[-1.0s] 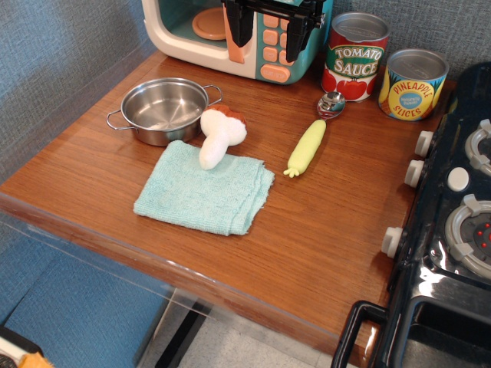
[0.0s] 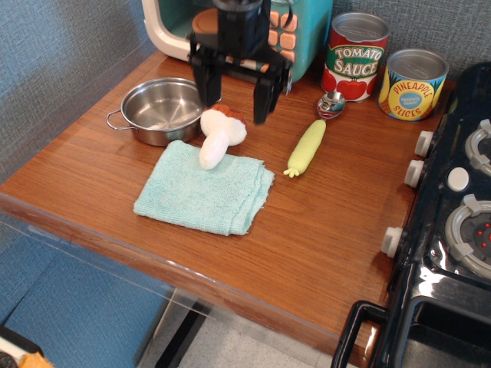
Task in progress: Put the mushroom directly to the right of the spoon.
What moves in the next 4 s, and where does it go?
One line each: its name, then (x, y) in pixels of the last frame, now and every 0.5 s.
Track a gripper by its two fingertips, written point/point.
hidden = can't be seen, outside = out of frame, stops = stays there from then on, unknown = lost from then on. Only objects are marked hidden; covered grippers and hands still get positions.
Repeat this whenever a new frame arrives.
plush mushroom: (221, 134) (221, 134) (221, 134) (222, 135) (226, 139) (318, 97) (359, 143) (362, 138) (357, 152)
black robot gripper: (209, 106)/(259, 123) (191, 139)/(243, 152) (183, 147)/(236, 159) (189, 160)/(224, 169) (203, 165)/(218, 169) (292, 119)/(308, 124) (332, 164)/(346, 169) (332, 154)/(359, 164) (335, 121)/(391, 139)

